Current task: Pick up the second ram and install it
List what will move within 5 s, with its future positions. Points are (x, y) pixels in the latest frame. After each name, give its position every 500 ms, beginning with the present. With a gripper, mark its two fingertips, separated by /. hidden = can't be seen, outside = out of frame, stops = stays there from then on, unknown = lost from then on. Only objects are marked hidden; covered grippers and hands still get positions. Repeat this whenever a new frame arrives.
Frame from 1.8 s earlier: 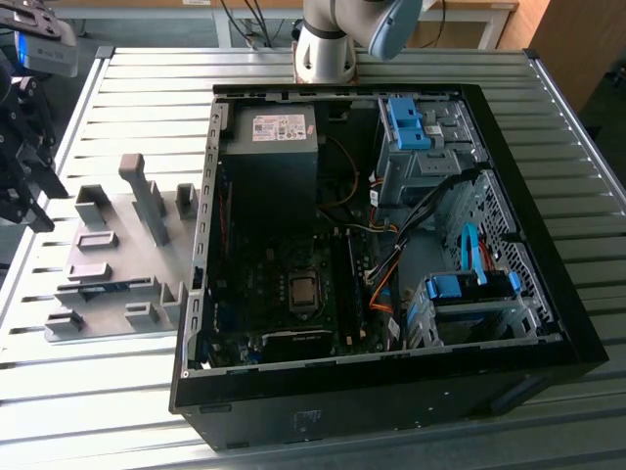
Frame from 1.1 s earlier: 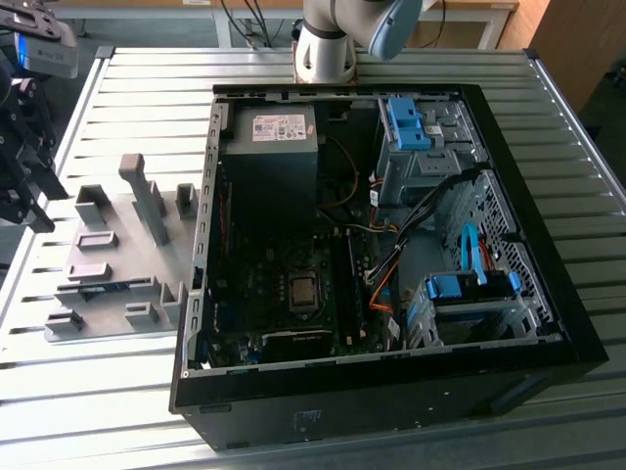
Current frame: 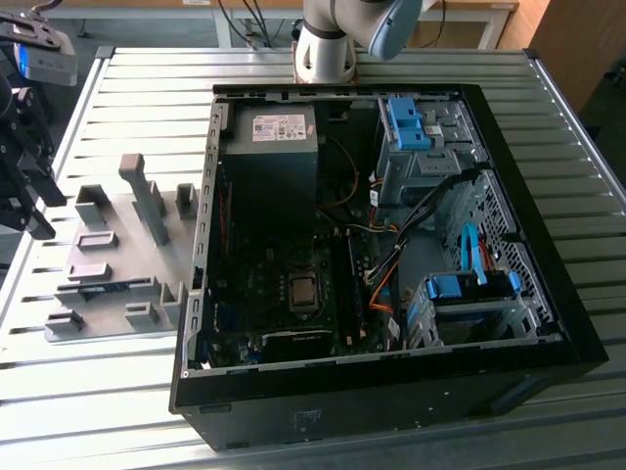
robot gripper: (63, 203)/(51, 235) (63, 203)/(52, 236) (64, 204)/(52, 236) (64, 205)/(53, 237) (64, 206)/(54, 239) (67, 211)/(57, 243) (71, 217)/(60, 249) (73, 220)/(62, 253) (76, 227)/(67, 254) (78, 231)/(70, 256) (79, 234)/(71, 259)

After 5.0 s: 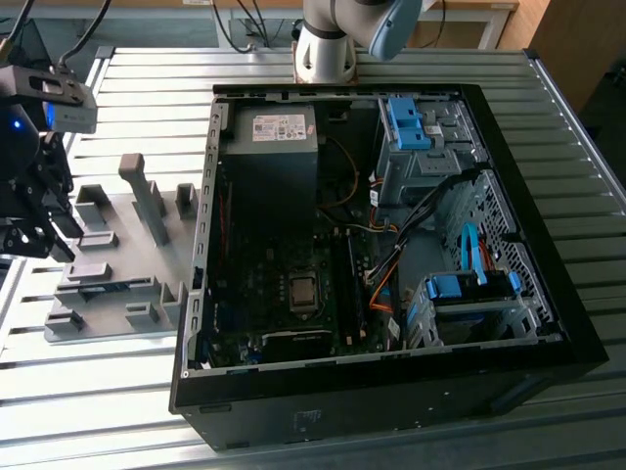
robot gripper: (79, 234)/(71, 259) (82, 239)/(75, 263) (85, 244)/(78, 267) (88, 248)/(80, 272) (90, 251)/(82, 274) (92, 254)/(85, 277) (95, 258)/(88, 281) stops

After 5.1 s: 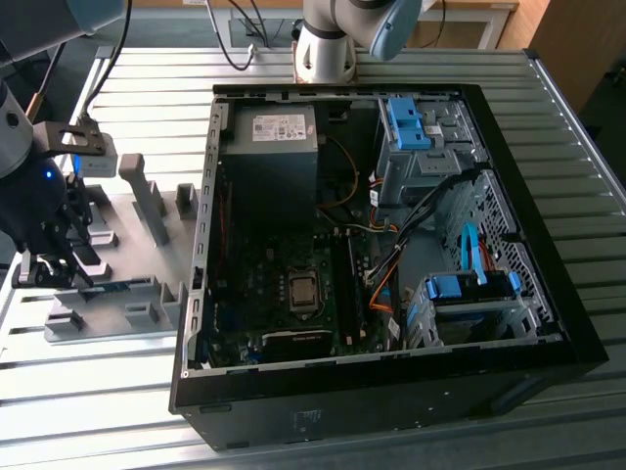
robot gripper: (97, 262)/(91, 284) (97, 264)/(91, 285) (98, 267)/(92, 288) (99, 270)/(93, 292) (101, 274)/(94, 295) (102, 275)/(95, 295) (102, 277)/(96, 295) (103, 278)/(98, 295) (104, 280)/(99, 295) stops

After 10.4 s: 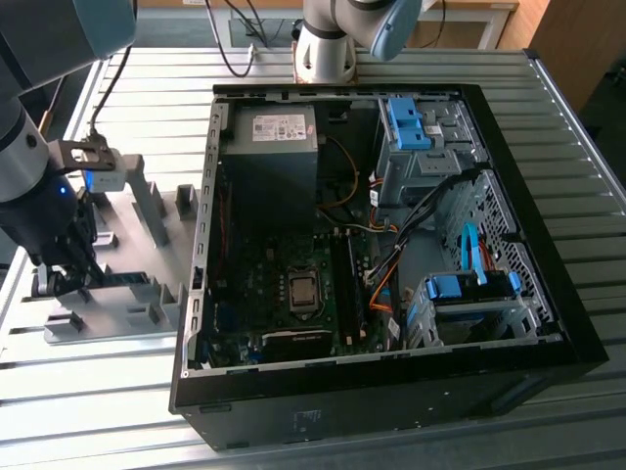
RAM stick: (100, 280) (99, 278) (98, 276) (97, 274) (96, 272) (94, 269) (93, 267) (91, 264) (90, 262) (88, 259) (87, 258)
robot gripper: (101, 278)/(99, 282) (100, 276)/(98, 280) (98, 274)/(96, 278) (97, 272)/(95, 276) (96, 270)/(94, 274) (94, 267)/(92, 271) (92, 264)/(90, 268) (90, 261)/(88, 265) (89, 259)/(87, 263) (87, 257)/(85, 260) (86, 255)/(84, 259)

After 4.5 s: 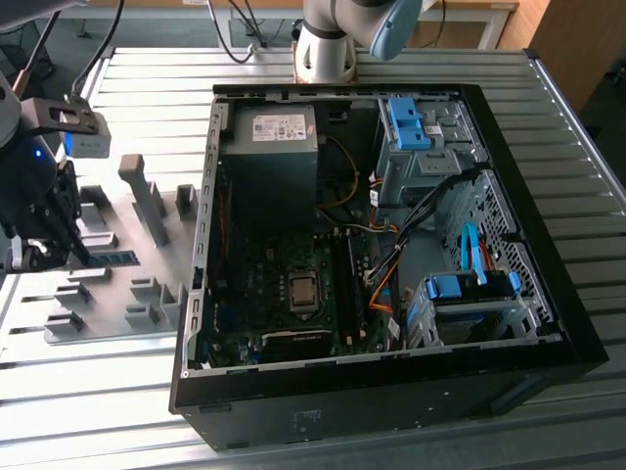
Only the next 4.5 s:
RAM stick: (88, 259) (87, 258) (85, 256) (85, 254) (83, 253) (82, 252) (81, 251) stops
robot gripper: (87, 257)/(85, 260) (86, 255)/(84, 259) (84, 253)/(82, 257) (84, 251)/(82, 255) (82, 250)/(80, 254) (81, 249)/(80, 253) (80, 248)/(78, 252) stops

